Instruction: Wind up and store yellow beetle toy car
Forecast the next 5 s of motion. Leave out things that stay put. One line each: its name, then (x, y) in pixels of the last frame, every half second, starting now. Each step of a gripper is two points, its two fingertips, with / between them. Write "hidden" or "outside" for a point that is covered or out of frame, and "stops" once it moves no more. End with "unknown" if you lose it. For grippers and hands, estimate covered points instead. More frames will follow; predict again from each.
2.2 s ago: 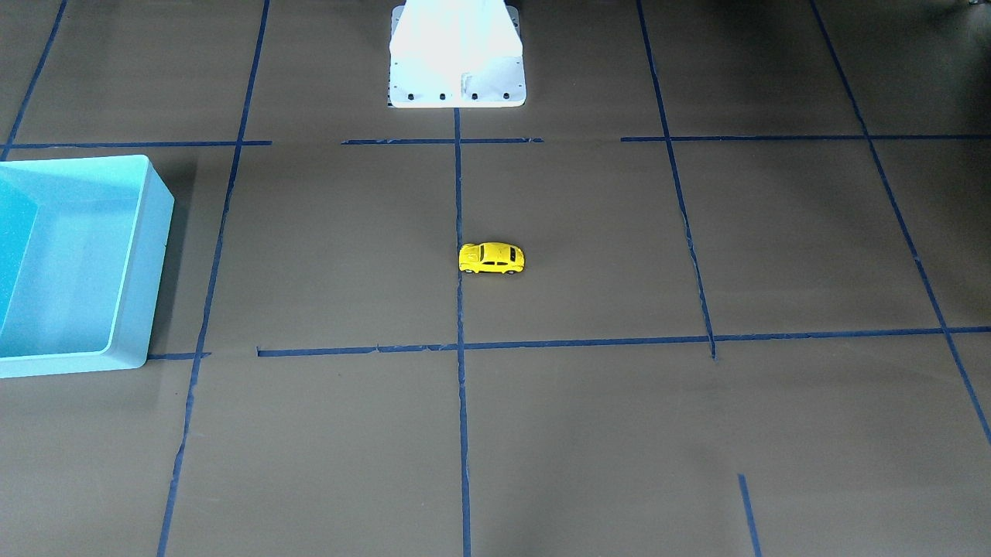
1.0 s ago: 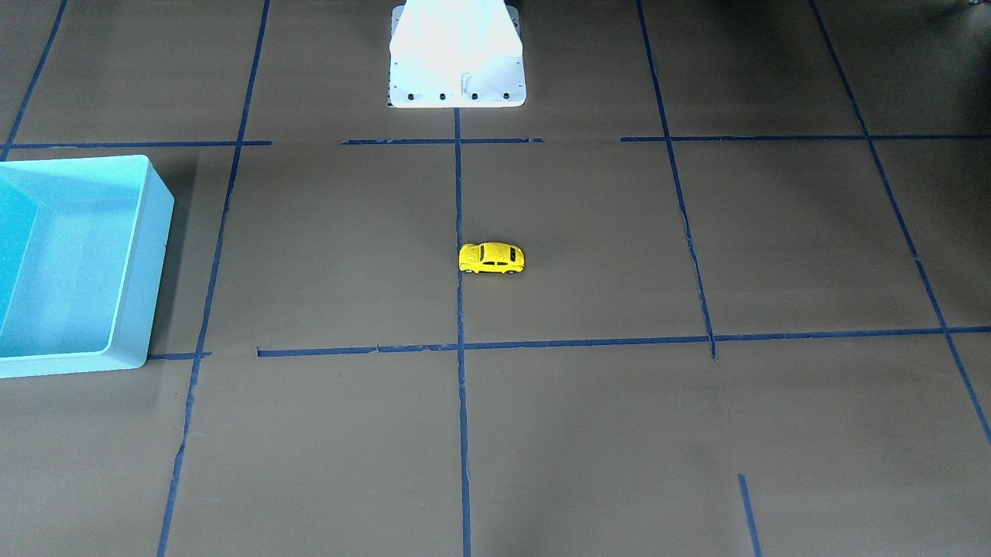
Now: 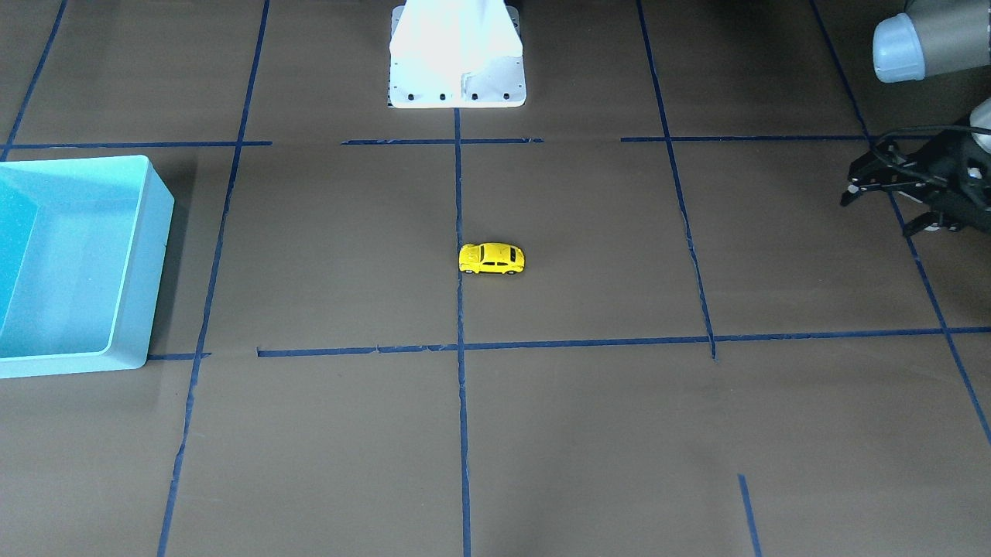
robot's left gripper: (903, 231)/(845, 203) (748, 235)/(701, 190) (580, 207)/(552, 154) (452, 212)/(431, 156) (438, 224)/(433, 169) (468, 255)/(475, 203) (476, 266)/(485, 217) (470, 274)/(476, 229) (469, 275)/(476, 231) (472, 278)/(477, 245) (464, 272)/(468, 247)

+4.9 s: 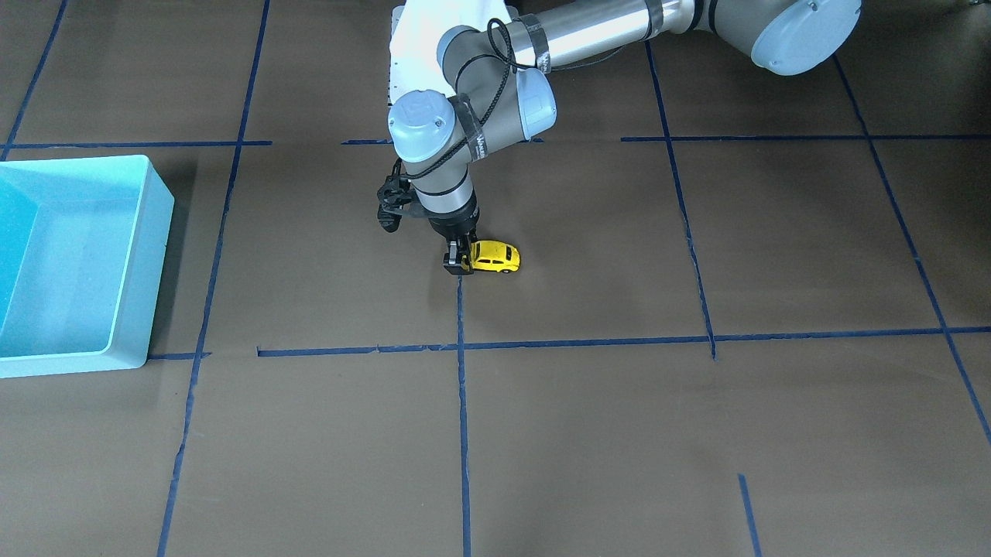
yellow beetle toy car: (488, 257) (465, 255) (442, 254) (443, 252) (449, 254) (455, 255) (463, 255) (474, 256) (485, 257) (496, 256) (508, 255)
robot's left gripper: (468, 273)/(471, 248) (437, 270)/(440, 245) (422, 270)/(424, 244) (423, 268)/(425, 243) (428, 270)/(430, 244) (435, 272)/(436, 246) (440, 273)/(441, 248) (453, 275)/(454, 249) (465, 275)/(465, 249) (475, 273)/(474, 248) (488, 274)/(487, 248)

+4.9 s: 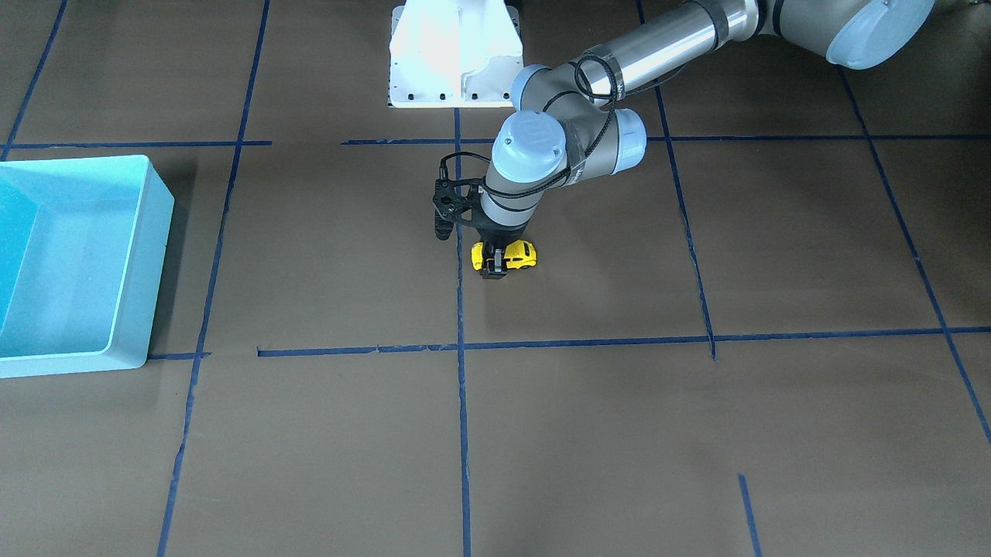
yellow beetle toy car: (505, 255) (519, 252) (533, 249) (545, 248) (557, 246) (568, 244) (574, 243) (580, 242) (552, 240) (497, 238) (442, 236)
robot's left gripper: (485, 274)/(484, 248) (499, 271)/(498, 245) (513, 267)/(512, 241) (524, 265)/(524, 240) (538, 265)/(538, 239) (548, 261)/(548, 235) (557, 259)/(557, 234) (562, 257)/(561, 232) (562, 257)/(562, 232) (562, 262)/(563, 222) (564, 264)/(564, 220)

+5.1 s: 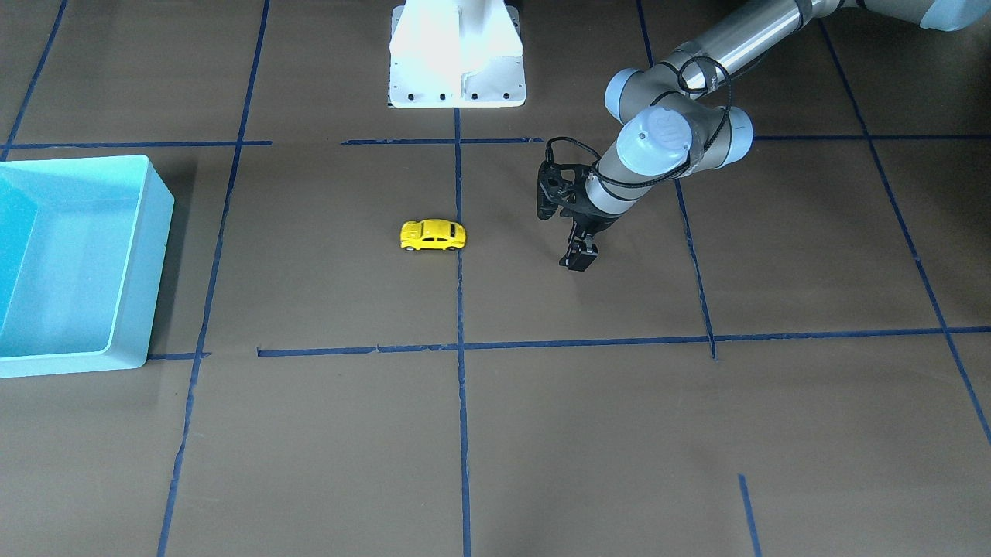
yellow beetle toy car: (434, 235) (389, 235) (345, 234) (328, 234) stops
robot's left gripper: (564, 264)/(564, 220) (564, 264)/(564, 220) (564, 264)/(564, 220) (574, 273)/(573, 227) (623, 290)/(611, 241) (708, 315)/(679, 263) (828, 319)/(781, 270) (973, 290)/(906, 260) outside/(957, 212) outside outside
robot's right gripper: outside outside outside outside outside outside outside outside outside outside (69, 222)/outside

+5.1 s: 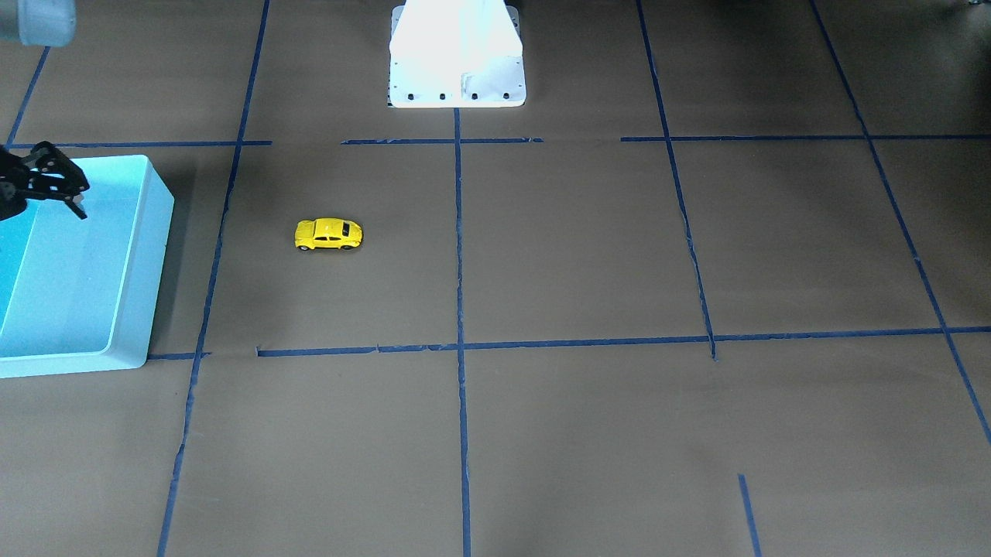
yellow beetle toy car: (328, 234) (328, 234) (328, 234) (328, 234) (328, 234) (328, 234) (328, 233) (325, 231) (323, 228) (289, 216) (190, 211)
robot's right gripper: (88, 218)/(11, 250) (224, 188)/(173, 232) (297, 159)/(277, 208) (311, 170)/(303, 217) (324, 194)/(320, 239) (327, 201)/(323, 246) (324, 213)/(320, 257) (338, 212)/(335, 256) (342, 218)/(341, 242) (314, 201)/(309, 227) (204, 197)/(190, 225)

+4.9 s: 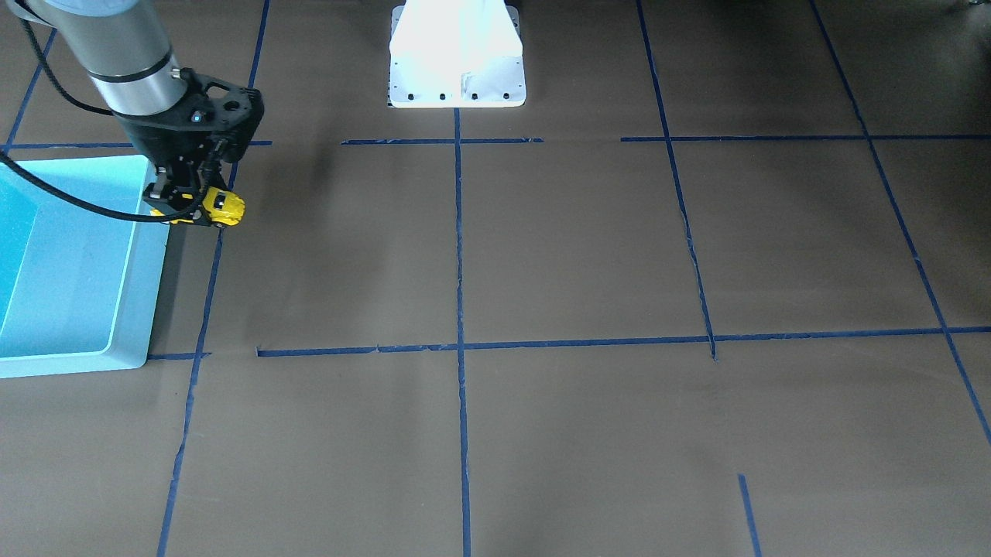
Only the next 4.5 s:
yellow beetle toy car: (200, 207) (147, 226) (94, 245) (41, 264) (38, 254) (51, 251) (75, 255) (82, 260) stops
robot's right gripper: (226, 197)/(214, 225) (139, 204)/(124, 233) (85, 232)/(70, 262) (67, 253)/(51, 284) (56, 239)/(42, 268) (80, 239)/(70, 266) (98, 244)/(89, 270) (99, 243)/(89, 275) (100, 225)/(82, 275) (36, 203)/outside

